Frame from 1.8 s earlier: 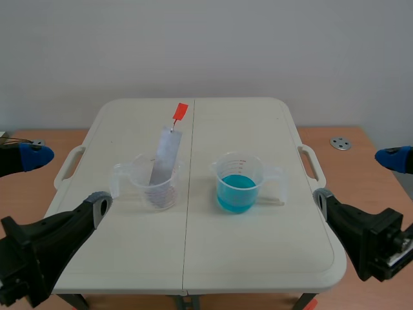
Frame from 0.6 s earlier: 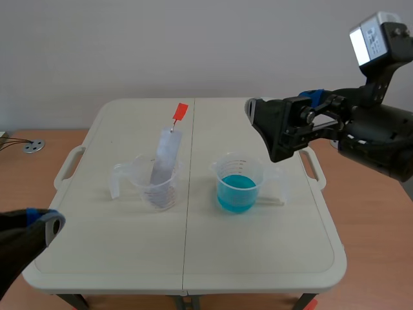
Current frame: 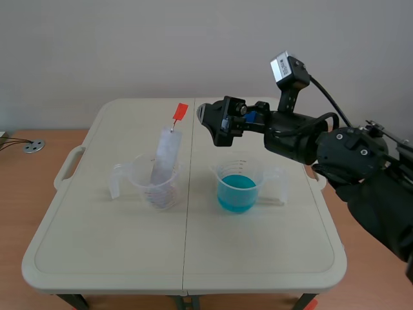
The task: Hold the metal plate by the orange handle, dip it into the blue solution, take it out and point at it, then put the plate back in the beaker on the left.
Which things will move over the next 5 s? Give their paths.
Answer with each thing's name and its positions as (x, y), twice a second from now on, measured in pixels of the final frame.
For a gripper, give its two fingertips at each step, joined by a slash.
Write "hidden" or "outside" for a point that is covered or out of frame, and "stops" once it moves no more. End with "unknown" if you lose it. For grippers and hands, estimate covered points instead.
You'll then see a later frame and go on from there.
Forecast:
metal plate with orange handle: (165, 160) (165, 160) (165, 160) (165, 160) (165, 160) (164, 159) (161, 155) (151, 150) (147, 131) (149, 102) (167, 72)
robot's right gripper: (207, 110)/(244, 119) (176, 94)/(212, 107) (144, 91)/(182, 106) (152, 107)/(180, 120) (173, 103)/(185, 110) (179, 106)/(179, 106) (167, 98)/(167, 99) (148, 97)/(149, 97) (143, 80)/(144, 80) (134, 41)/(134, 41) outside

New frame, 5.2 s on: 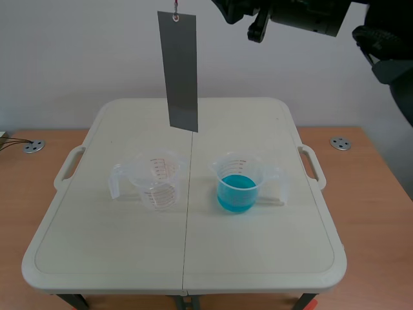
metal plate with orange handle: (179, 59) (226, 63) (240, 76) (238, 74) (238, 73) (237, 71) (236, 71) (238, 79) (241, 89) (244, 99) (244, 108)
robot's left gripper: outside (11, 289)/(11, 289) (79, 177)/(79, 177) (154, 139)/(154, 139) (189, 149)/(189, 149) (199, 135)/(199, 135) (200, 133)/(200, 133) (172, 147)/(172, 147) (85, 187)/(85, 187) outside outside
robot's right gripper: outside outside outside outside outside outside outside outside outside (255, 32)/(256, 32) (256, 44)/(256, 44)

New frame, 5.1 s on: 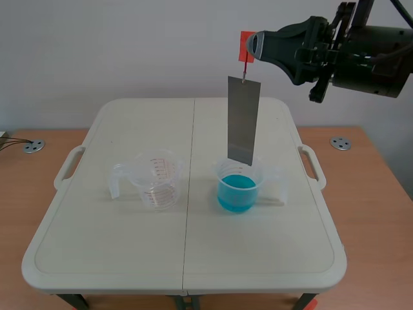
metal plate with orange handle: (243, 110) (243, 134) (240, 149) (236, 157) (233, 162) (233, 162) (233, 162) (233, 162) (233, 162) (233, 163) (236, 145)
robot's right gripper: (256, 44)/(256, 44) (256, 75)/(257, 75) (248, 94)/(249, 94) (244, 116)/(244, 116) (246, 126)/(246, 126) (246, 126)/(246, 126) (246, 126)/(246, 126) (246, 126)/(246, 126) (246, 126)/(246, 126) (245, 126)/(246, 126) (256, 106)/(256, 106)

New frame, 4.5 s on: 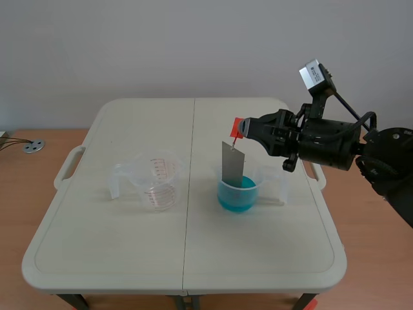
metal plate with orange handle: (233, 163) (236, 145) (239, 128) (241, 101) (250, 91) (247, 92) stops
robot's left gripper: outside outside outside outside (78, 199)/(78, 199) (161, 151)/(161, 151) (195, 135)/(195, 135) (198, 141)/(198, 141) (198, 141)/(198, 141) (189, 145)/(189, 145) (110, 177)/(110, 177)
robot's right gripper: (245, 126)/(246, 126) (256, 106)/(256, 106) (255, 71)/(255, 71) (257, 34)/(257, 34) (267, 22)/(267, 23) stops

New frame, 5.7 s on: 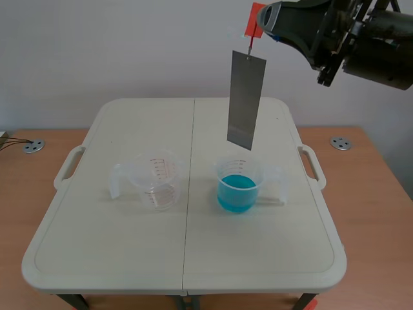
metal plate with orange handle: (246, 90) (220, 61) (194, 32) (142, 32) (121, 49) (108, 82) (108, 103) (114, 115) (121, 126) (139, 123) (147, 127)
robot's right gripper: (267, 17)/(267, 17) outside outside outside outside (108, 1)/(109, 1) (110, 32)/(110, 32) (112, 41)/(112, 41) (116, 63)/(116, 63) (141, 60)/(141, 61) (143, 63)/(143, 63)

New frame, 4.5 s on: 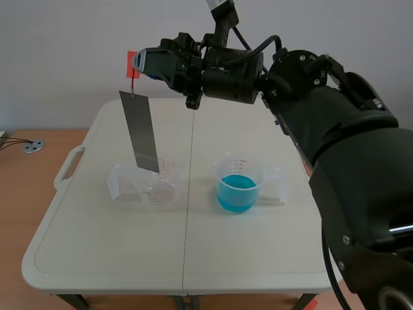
metal plate with orange handle: (139, 123) (147, 127) (145, 144) (153, 166) (155, 169) (165, 162) (172, 157) stops
robot's left gripper: outside outside outside outside outside outside outside outside (42, 244)/(92, 294) (64, 141)/(123, 187) (105, 134)/(162, 184)
robot's right gripper: (141, 60)/(141, 61) (143, 63)/(143, 63) (148, 88)/(148, 88) (152, 116)/(153, 116) (159, 125)/(160, 125) (172, 103)/(188, 108) (179, 100)/(202, 109) (204, 94)/(233, 104) (238, 112)/(269, 106) (262, 157)/(297, 138) (264, 187)/(304, 155)

